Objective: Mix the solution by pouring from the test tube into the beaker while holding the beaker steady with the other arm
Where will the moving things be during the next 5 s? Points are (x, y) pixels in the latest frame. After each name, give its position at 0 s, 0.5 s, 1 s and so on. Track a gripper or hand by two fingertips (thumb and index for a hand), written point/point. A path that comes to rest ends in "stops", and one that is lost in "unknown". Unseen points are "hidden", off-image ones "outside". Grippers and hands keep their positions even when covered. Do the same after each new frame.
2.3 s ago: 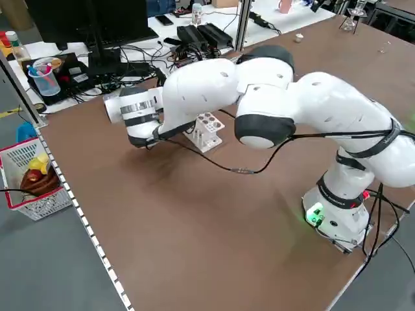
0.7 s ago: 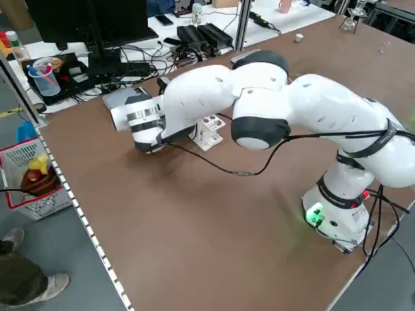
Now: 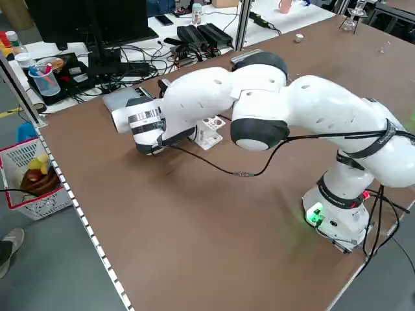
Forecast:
robot gripper: (188, 95)/(197, 106) (188, 96)/(197, 107) (189, 97)/(198, 108) (189, 99)/(197, 107) (191, 100)/(196, 106) (191, 101)/(195, 105) (190, 100)/(194, 104) (188, 97)/(192, 102) (186, 94)/(190, 98) (184, 90)/(187, 95) (181, 63)/(185, 67)
human hand on the right: outside outside outside outside outside outside outside outside outside (2, 252)/(14, 246) (7, 235)/(22, 226)

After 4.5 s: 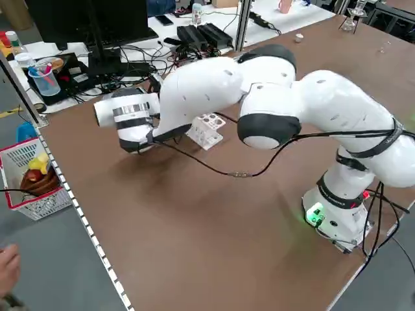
glass test tube: hidden hidden hidden hidden (196, 14) (195, 12) (195, 9) (195, 7) (195, 5) hidden hidden
robot gripper: (184, 90)/(187, 95) (181, 63)/(185, 67) (184, 43)/(189, 47) (188, 26)/(194, 29) (192, 8)/(199, 10) (192, 3)/(199, 4) outside outside outside outside outside
human hand on the right: (2, 252)/(14, 246) (7, 235)/(22, 226) outside outside outside outside outside outside outside outside outside

